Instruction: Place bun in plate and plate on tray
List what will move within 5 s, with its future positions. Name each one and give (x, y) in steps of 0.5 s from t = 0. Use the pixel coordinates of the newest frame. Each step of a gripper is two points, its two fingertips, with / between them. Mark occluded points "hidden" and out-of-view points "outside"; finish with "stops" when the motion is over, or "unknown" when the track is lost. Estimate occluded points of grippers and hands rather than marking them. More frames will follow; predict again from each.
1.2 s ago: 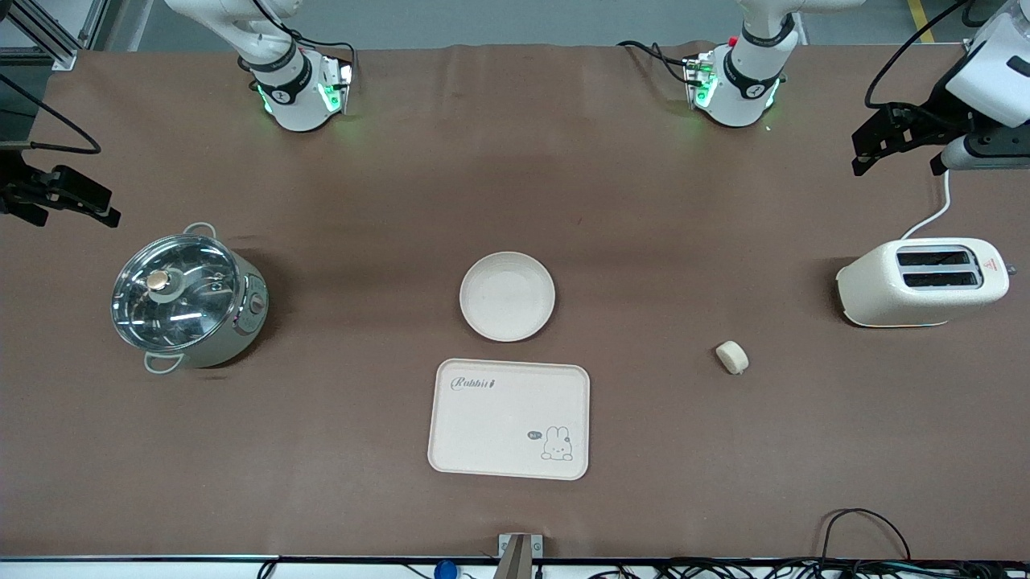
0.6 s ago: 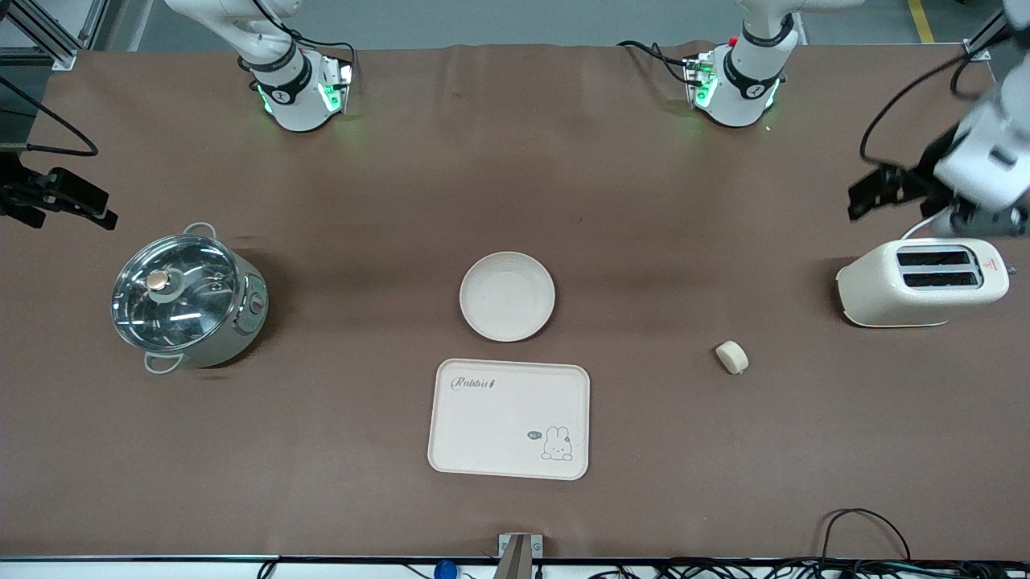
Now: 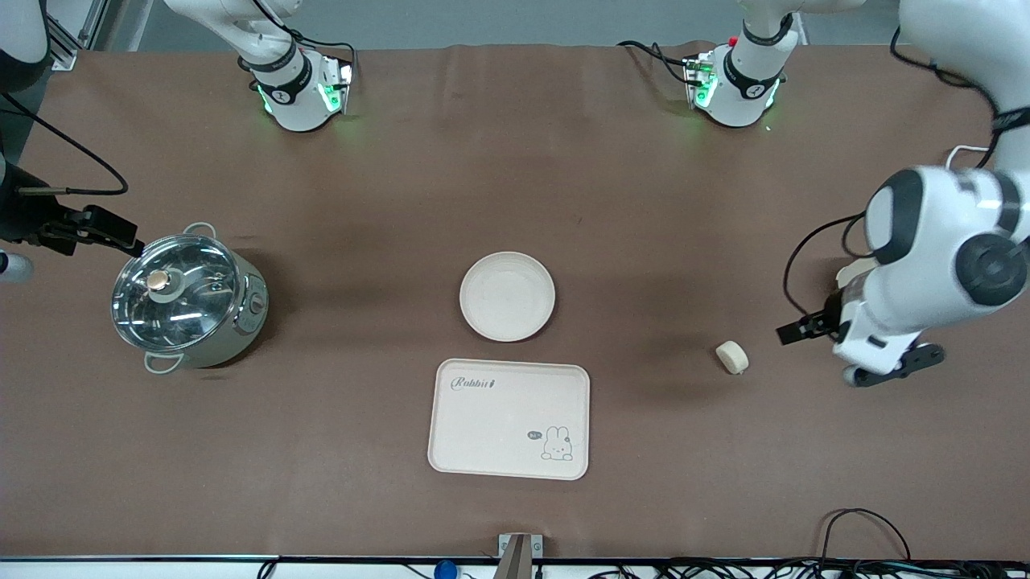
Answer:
small white bun: (732, 357) (732, 357) (732, 357) (721, 356) (702, 354) hidden hidden hidden (515, 307) (514, 337) (509, 375)
round white plate: (507, 296) (507, 296) (507, 296) (507, 296) (507, 296) (507, 296) (507, 296) (505, 298) (502, 302) (501, 326) (498, 363)
robot's left gripper: (786, 335)/(834, 319) (739, 361)/(777, 344) (724, 365)/(761, 348) (720, 367)/(747, 353) (661, 350)/(669, 345) (544, 310)/(553, 305) (505, 303)/(527, 291) (551, 332)/(590, 307) (763, 287)/(819, 265) (894, 167)/(967, 157) (876, 156)/(947, 148)
robot's right gripper: (75, 249)/(138, 250) (81, 255)/(144, 256) (86, 257)/(149, 257) (196, 279)/(247, 282) (346, 323)/(386, 326) (412, 313)/(451, 313) (432, 307)/(467, 307) (451, 300)/(472, 299) (458, 303)/(462, 303) (456, 320)/(458, 320) (450, 351)/(452, 351)

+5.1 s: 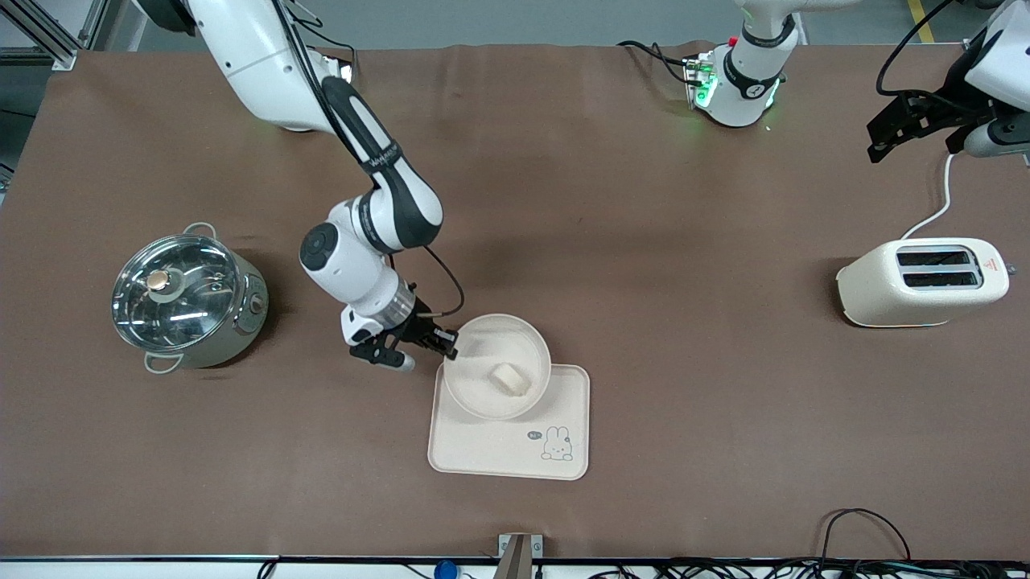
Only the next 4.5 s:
small white bun: (509, 380) (493, 439) (519, 430) stops
round white plate: (497, 367) (482, 430) (507, 419) stops
robot's left gripper: (874, 157)/(945, 149) (859, 158)/(930, 155) (853, 159)/(923, 159) (857, 160)/(927, 159) stops
robot's right gripper: (451, 356)/(454, 357) (438, 412)/(440, 413) (465, 403)/(467, 404) (464, 403)/(466, 404) (449, 402)/(469, 409) (429, 392)/(462, 405) (338, 368)/(376, 376) (189, 318)/(242, 326) (65, 212)/(130, 221) (31, 193)/(96, 200)

